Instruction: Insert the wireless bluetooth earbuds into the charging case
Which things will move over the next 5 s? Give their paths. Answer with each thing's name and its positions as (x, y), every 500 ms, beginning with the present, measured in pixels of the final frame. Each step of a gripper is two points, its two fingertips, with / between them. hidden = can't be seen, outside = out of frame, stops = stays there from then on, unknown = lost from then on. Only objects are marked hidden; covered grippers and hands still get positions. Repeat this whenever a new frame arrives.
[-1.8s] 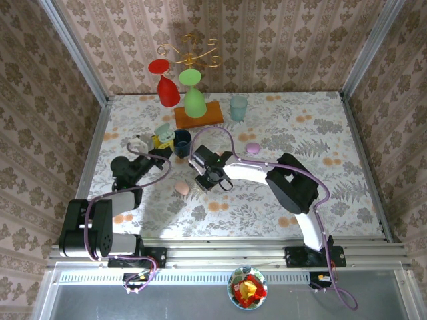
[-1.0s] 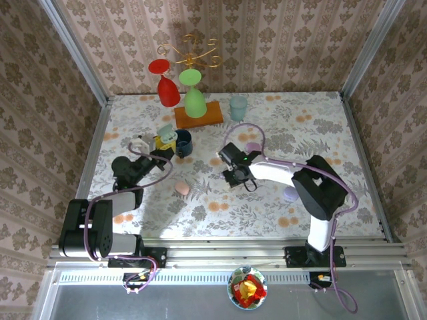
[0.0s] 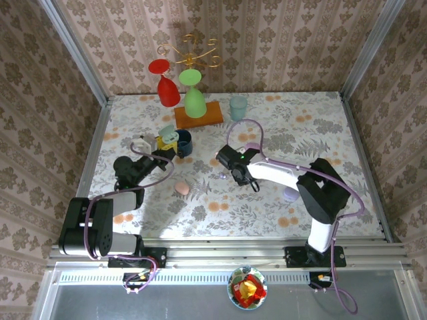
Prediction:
mint green charging case: (169, 135) (169, 135) (169, 135) (169, 135) (181, 137) (198, 139) (211, 147) (213, 151) stops
mint green earbud: (252, 189) (252, 189) (252, 189) (252, 189) hidden hidden (223, 158) (211, 153) stops
robot's left gripper: (170, 137)/(175, 142) (169, 137)/(175, 141) (169, 137)/(175, 141) (169, 137)/(175, 141) (181, 140)/(186, 145) (198, 142)/(203, 148) (210, 148)/(214, 155) (214, 150)/(218, 157) stops
robot's right gripper: (246, 177)/(256, 172) (251, 183)/(258, 178) (253, 183)/(257, 179) (254, 182)/(257, 180) (256, 174)/(260, 173) (244, 157)/(247, 157) (226, 157)/(228, 157) (214, 150)/(216, 150) (214, 152)/(216, 152) stops

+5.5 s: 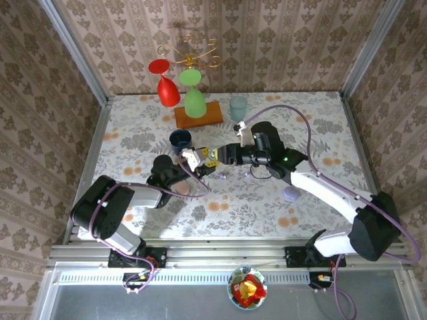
mint green charging case: (213, 153) (213, 152) (211, 147) (211, 143) (211, 143) (237, 149) (268, 156) (270, 162) stops
robot's left gripper: (215, 152)/(219, 159) (212, 151)/(216, 157) (211, 145)/(215, 152) (212, 143)/(216, 149) (213, 143)/(217, 150) (208, 139)/(220, 159) (214, 143)/(225, 163) (211, 143)/(224, 162) (185, 136)/(203, 147) (160, 144)/(178, 144) (145, 149)/(162, 145)
robot's right gripper: (216, 153)/(223, 152) (222, 151)/(230, 149) (219, 144)/(231, 145) (213, 140)/(219, 146) (214, 141)/(216, 144) (241, 143)/(244, 146) (271, 151)/(274, 155) (271, 155)/(281, 163) (256, 153)/(271, 155) (204, 176)/(217, 165) (183, 197)/(191, 181)

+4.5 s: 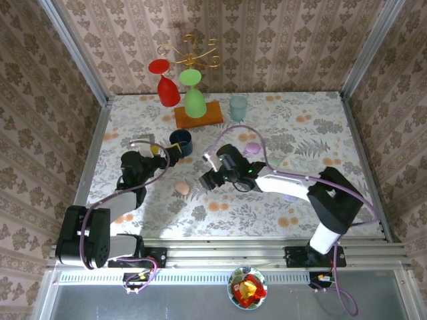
peach pink charging case: (181, 188) (181, 188) (181, 188) (184, 187) (207, 164) (215, 162) (218, 166) (217, 165) (217, 166) (219, 167) (221, 167)
robot's left gripper: (159, 145)/(177, 145) (144, 149)/(161, 145) (143, 148)/(160, 144) (143, 148)/(161, 145) (166, 144)/(184, 153) (199, 148)/(207, 167) (217, 160)/(217, 179) (220, 163)/(218, 179) (221, 166)/(219, 178) stops
robot's right gripper: (202, 178)/(214, 166) (183, 197)/(191, 181) (182, 195)/(186, 185) (184, 193)/(187, 186) (207, 171)/(210, 164) (223, 170)/(226, 162) (221, 173)/(221, 164) (219, 174)/(220, 165) (219, 174)/(220, 166) (222, 175)/(222, 167) (223, 176)/(223, 168)

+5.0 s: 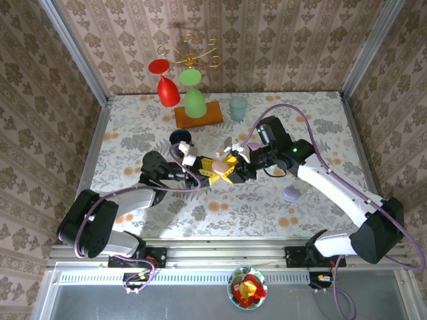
peach pink charging case: (221, 167) (222, 167) (222, 167) (216, 157) (210, 150) (206, 149) (203, 150) (201, 150) (201, 150) (200, 150) (186, 145)
robot's left gripper: (220, 169)/(219, 176) (221, 169)/(220, 176) (221, 169)/(220, 176) (216, 161)/(216, 168) (210, 153)/(212, 160) (201, 152)/(203, 158) (200, 153)/(203, 159) (201, 154)/(203, 160) (201, 154)/(203, 160) (199, 153)/(201, 159) (185, 150)/(189, 155)
robot's right gripper: (223, 176)/(223, 168) (225, 176)/(226, 162) (227, 165)/(230, 152) (231, 167)/(234, 152) (238, 152)/(247, 146) (239, 148)/(251, 147) (232, 150)/(244, 149) (231, 154)/(243, 153) (232, 156)/(242, 155) (232, 158)/(243, 156) (232, 153)/(243, 148)

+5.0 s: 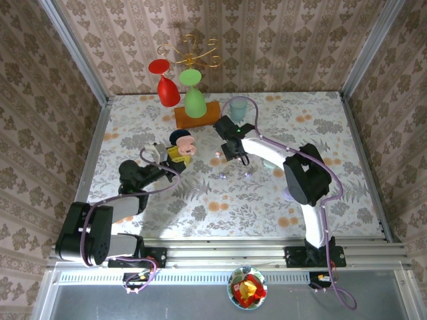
peach pink charging case: (186, 145) (183, 145) (183, 146) (183, 146) (185, 147) (189, 149) (192, 151) (196, 155) stops
pink earbud: (240, 157) (240, 159) hidden hidden hidden hidden (209, 151) (201, 157) stops
robot's left gripper: (185, 150)/(189, 155) (182, 149)/(186, 154) (182, 149)/(186, 155) (182, 149)/(186, 155) (184, 151)/(188, 156) (187, 153)/(191, 158) (191, 155)/(194, 161) (196, 158)/(198, 165) stops
robot's right gripper: (232, 153)/(243, 148) (235, 156)/(241, 152) (238, 157)/(242, 154) (239, 157)/(242, 155) (240, 157)/(243, 155) (225, 148)/(228, 147) (210, 152)/(211, 151) (202, 156)/(203, 154) stops

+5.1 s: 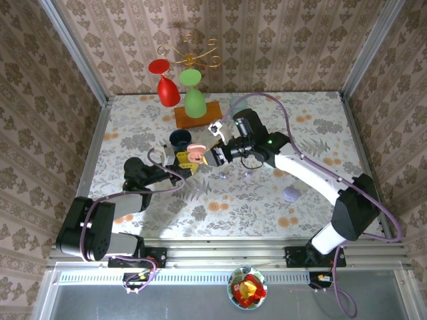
pink earbud: hidden (218, 154) (218, 154) (218, 154) (217, 154) (218, 156) (219, 158) (221, 160) (228, 168) stops
robot's right gripper: (203, 157)/(209, 152) (226, 135)/(235, 134) (219, 144)/(226, 145) (216, 148)/(221, 149) (216, 151)/(221, 152) (215, 151)/(220, 152) (216, 152)/(219, 153) (217, 153)/(220, 154) (228, 165)/(231, 166) (228, 164)/(233, 166) (225, 160)/(231, 161)

